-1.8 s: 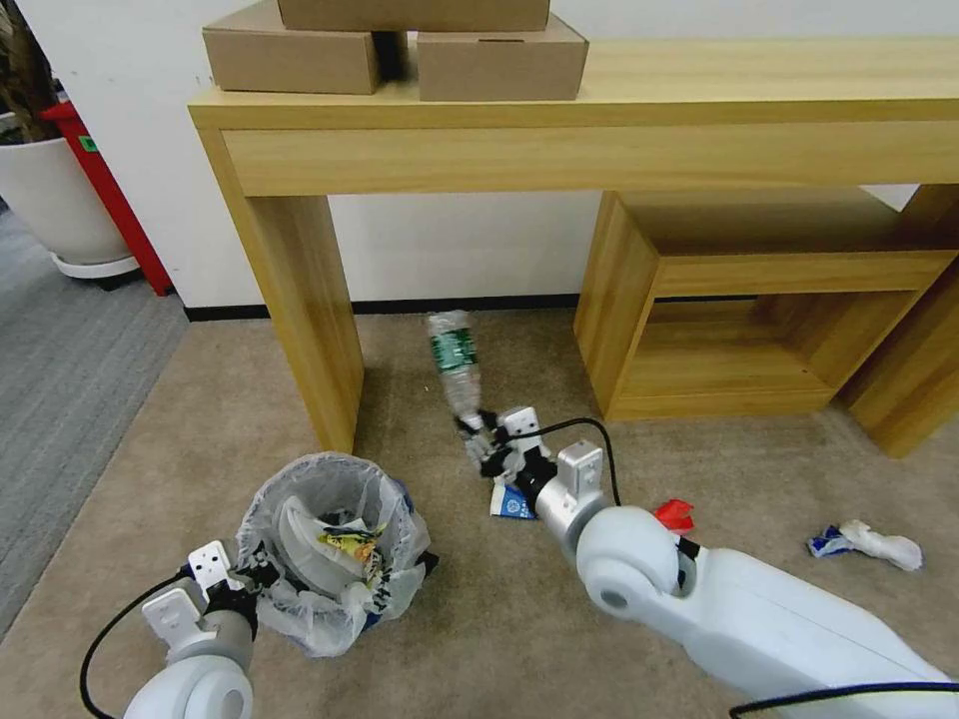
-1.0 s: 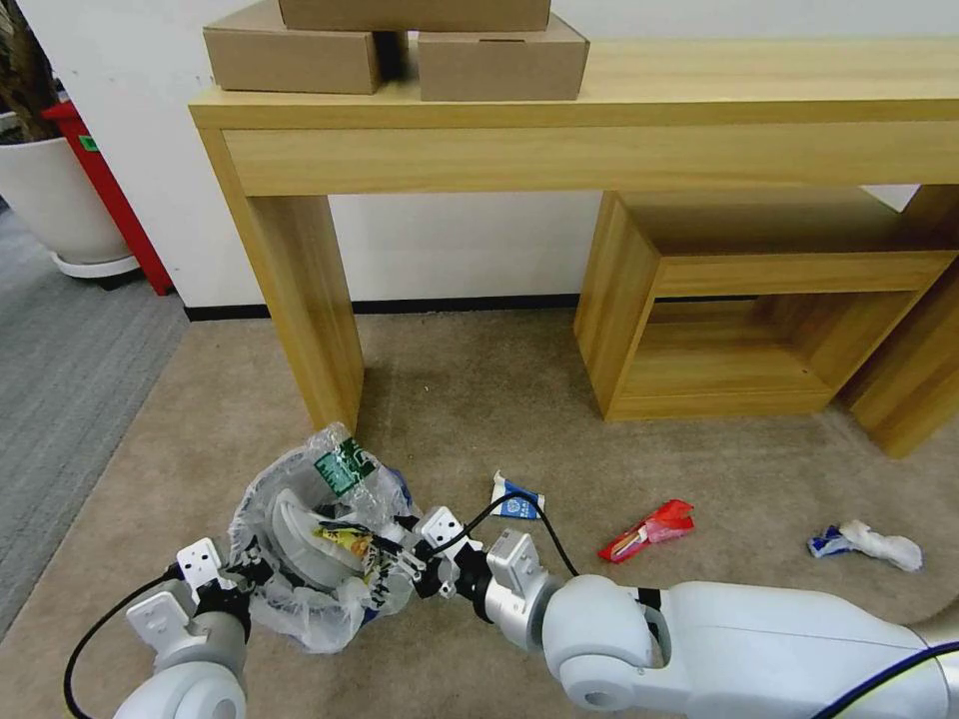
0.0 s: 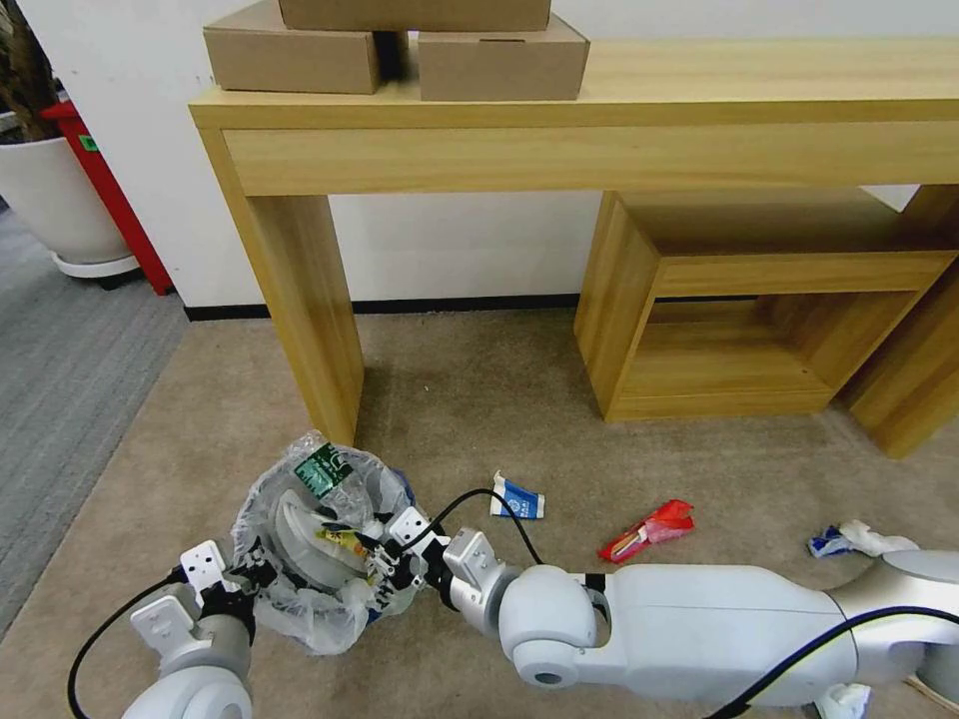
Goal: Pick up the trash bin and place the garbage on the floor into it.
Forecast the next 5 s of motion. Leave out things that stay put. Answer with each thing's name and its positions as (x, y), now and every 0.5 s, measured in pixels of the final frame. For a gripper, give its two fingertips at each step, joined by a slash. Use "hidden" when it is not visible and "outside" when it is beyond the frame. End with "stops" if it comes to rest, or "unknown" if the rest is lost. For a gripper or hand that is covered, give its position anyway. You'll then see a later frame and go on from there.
clear bottle with green label: (334, 482) (318, 480) (316, 519) (319, 559) (325, 560) (324, 559) (325, 565) (324, 569) (320, 567) stops
blue and white paper cup: (517, 500) (517, 500) (517, 500) (517, 500) (517, 500) (517, 500) (517, 500) (512, 500) (500, 499) (488, 499) (465, 499)
crushed red and white paper cup: hidden hidden hidden hidden (743, 625) (743, 625) (743, 625) (738, 621) (725, 612) (711, 603) (684, 586)
long red wrapper: (649, 530) (649, 530) (649, 530) (649, 530) (649, 530) (649, 530) (649, 530) (644, 528) (631, 523) (618, 518) (594, 510)
robot's right gripper: (372, 519)/(358, 535) (356, 514)/(342, 530) (373, 499)/(334, 542) (372, 440)/(314, 490) (496, 304)/(434, 321) (624, 337)/(565, 337) (676, 387)/(615, 384) (692, 392)/(629, 388) (686, 394)/(623, 391) (681, 395)/(619, 392) (677, 393)/(615, 391)

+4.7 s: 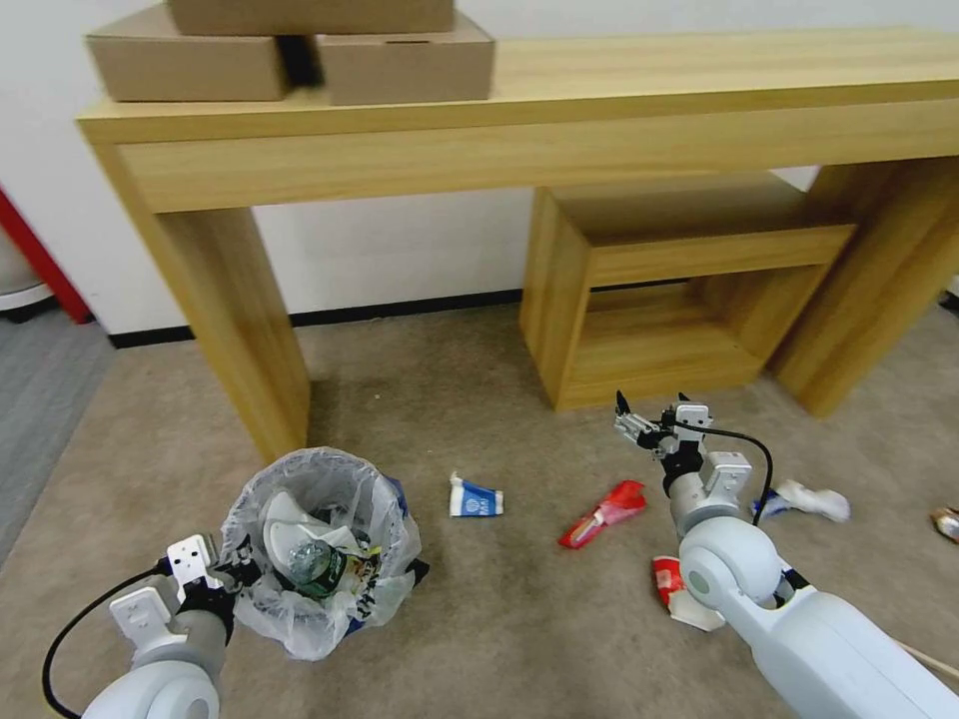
blue and white paper cup: (475, 499) (462, 499) (461, 502) (461, 521) (460, 532) (460, 532) (460, 532) (460, 532) (460, 532) (459, 532) (461, 524)
crushed red and white paper cup: (695, 593) (680, 584) (682, 589) (689, 611) (694, 625) stops
long red wrapper: (604, 514) (590, 509) (591, 513) (593, 531) (595, 542) stops
robot's right gripper: (681, 395)/(619, 392) (677, 394)/(614, 392) (671, 398)/(610, 398) (664, 400)/(604, 401) (600, 436)/(545, 442) (548, 475)/(506, 507) (501, 469)/(480, 517) (487, 484)/(466, 530) (467, 494)/(449, 535) (457, 515)/(449, 534) (459, 520)/(459, 520)

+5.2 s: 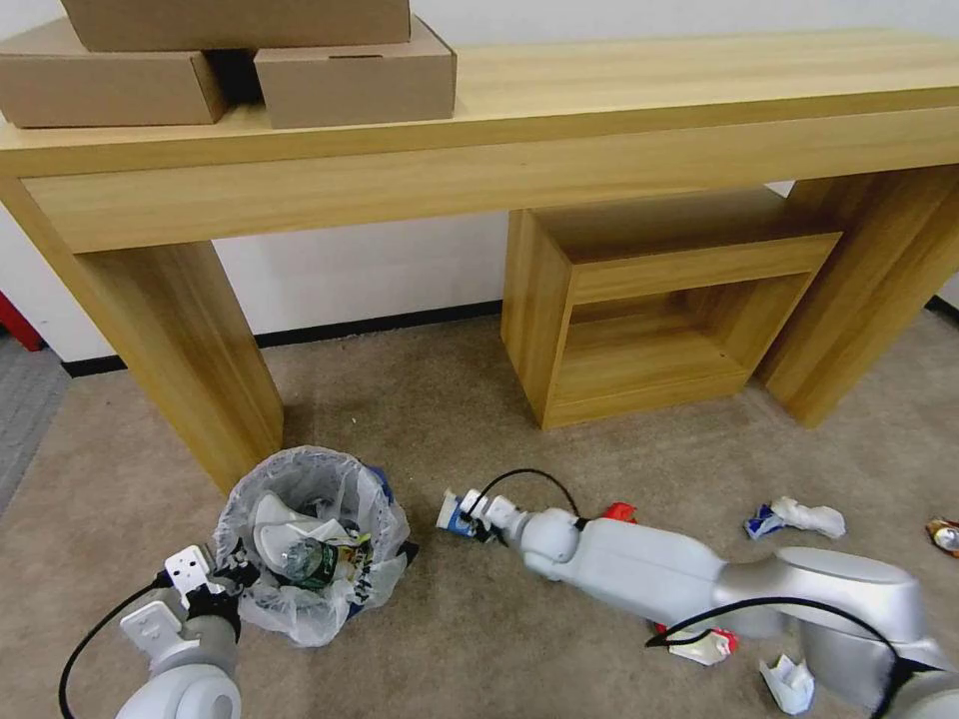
blue and white paper cup: (463, 518) (451, 404) (358, 445) (333, 503) (307, 508) (323, 503) (327, 508) stops
crushed red and white paper cup: (694, 625) (694, 625) (694, 625) (694, 625) (694, 625) (694, 625) (694, 625) (694, 625) (694, 625) (694, 625) (674, 611)
long red wrapper: (595, 542) (595, 542) (595, 542) (595, 542) hidden (595, 542) (595, 542) (595, 542) (595, 542) (595, 542) (576, 535)
robot's right gripper: (465, 501)/(464, 501) (453, 390)/(453, 390) (360, 447)/(360, 447) (336, 489)/(336, 489) (310, 493)/(310, 494) (330, 479)/(322, 492) (338, 453)/(309, 499) (406, 369)/(355, 416) (520, 283)/(462, 304) (653, 295)/(592, 301) (665, 319)/(605, 322)

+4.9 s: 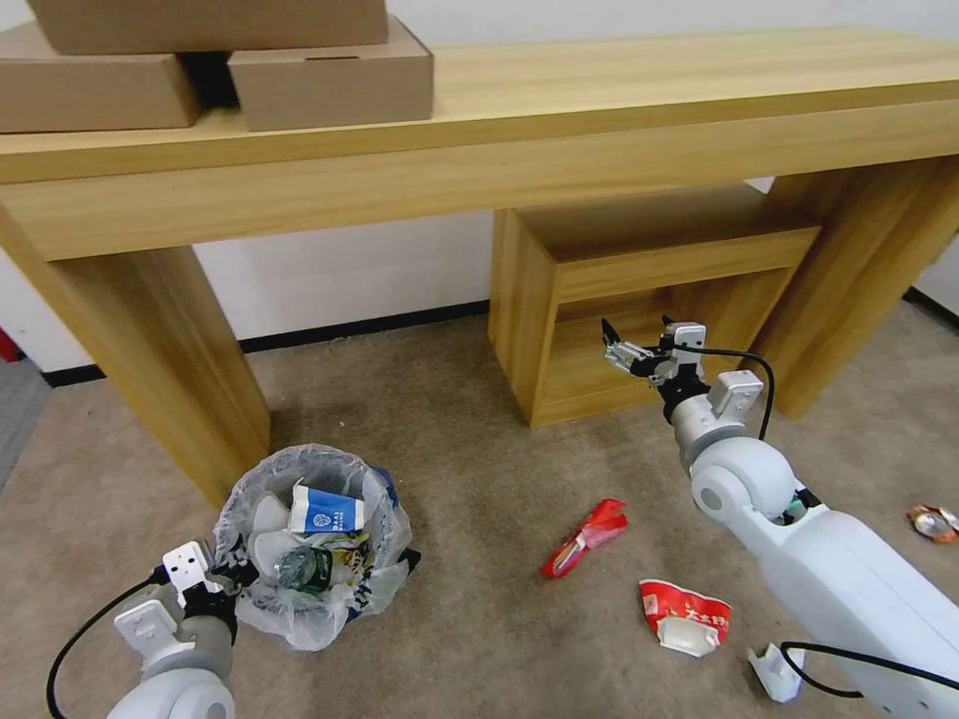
crushed red and white paper cup: (685, 617) (632, 587) (565, 562) (565, 562) (565, 562) (568, 592) stops
long red wrapper: (586, 538) (535, 526) (468, 523) (468, 523) (468, 523) (468, 550) stops
robot's right gripper: (665, 318)/(604, 321) (666, 326)/(606, 327) (656, 328)/(597, 331) (652, 333)/(593, 337) (648, 339)/(589, 344) (639, 351)/(581, 358) (610, 445)/(576, 489) (640, 523)/(641, 586) (604, 544)/(605, 603) (585, 561)/(583, 615) (571, 583)/(569, 605)

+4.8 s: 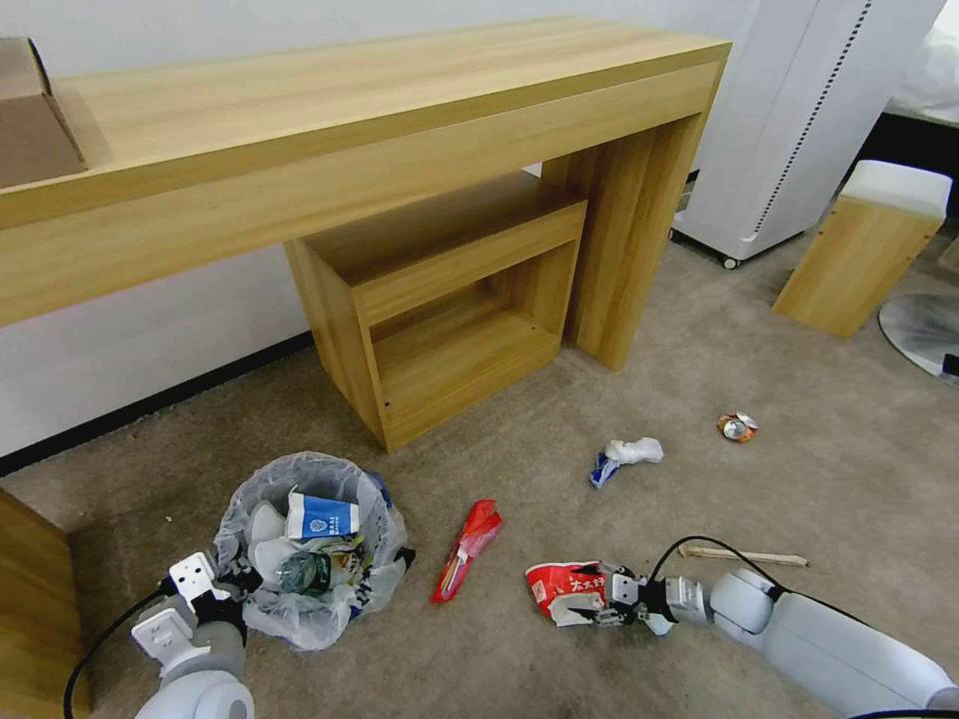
crushed red and white paper cup: (568, 592) (568, 574) (539, 506) (433, 427) (360, 478) (300, 503) (279, 518) (298, 520) (307, 533) (312, 535) (318, 536)
robot's right gripper: (573, 574)/(571, 610) (571, 589)/(570, 592) (537, 496)/(537, 496) (426, 446)/(426, 447) (364, 488)/(364, 488) (301, 515)/(301, 515) (281, 531)/(281, 531) (298, 527)/(295, 533) (310, 484)/(290, 527) (382, 375)/(327, 410) (513, 437)/(458, 441)

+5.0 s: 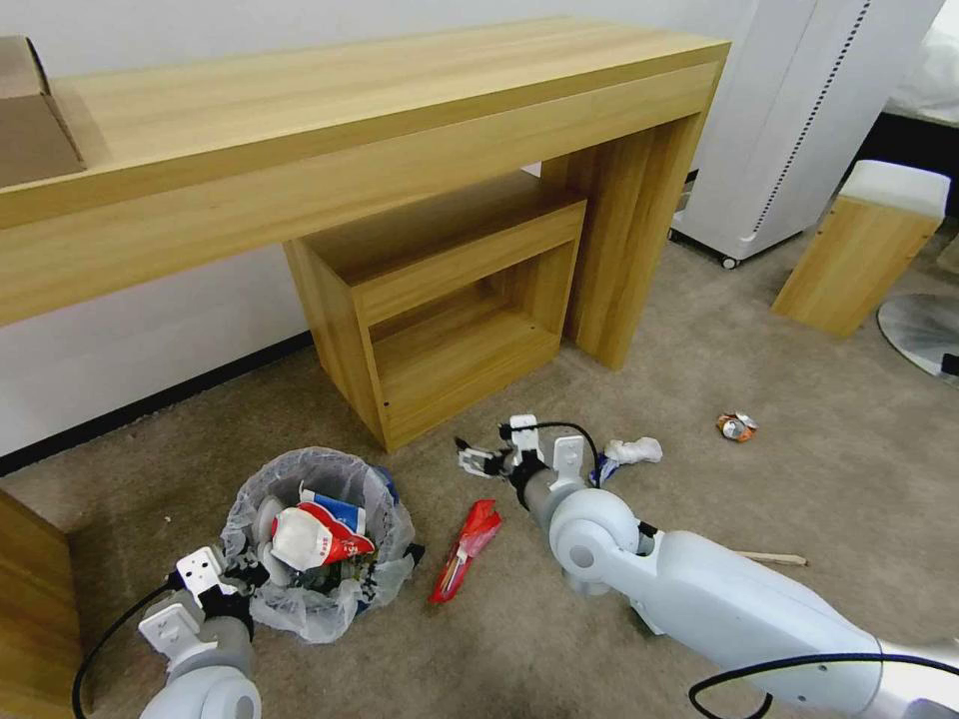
long red wrapper: (468, 550) (468, 550) (468, 550) (469, 550) (477, 551) (477, 551) (474, 551) (473, 551) (476, 549) (473, 537) (467, 463)
robot's right gripper: (513, 437)/(458, 441) (531, 511)/(478, 505) (505, 530)/(455, 525) (500, 537)/(465, 535) (493, 538)/(477, 539) (485, 542)/(484, 542) (483, 542)/(471, 543) (497, 544)/(457, 550) (490, 545)/(464, 549) (479, 546)/(479, 546) (481, 452)/(481, 452)

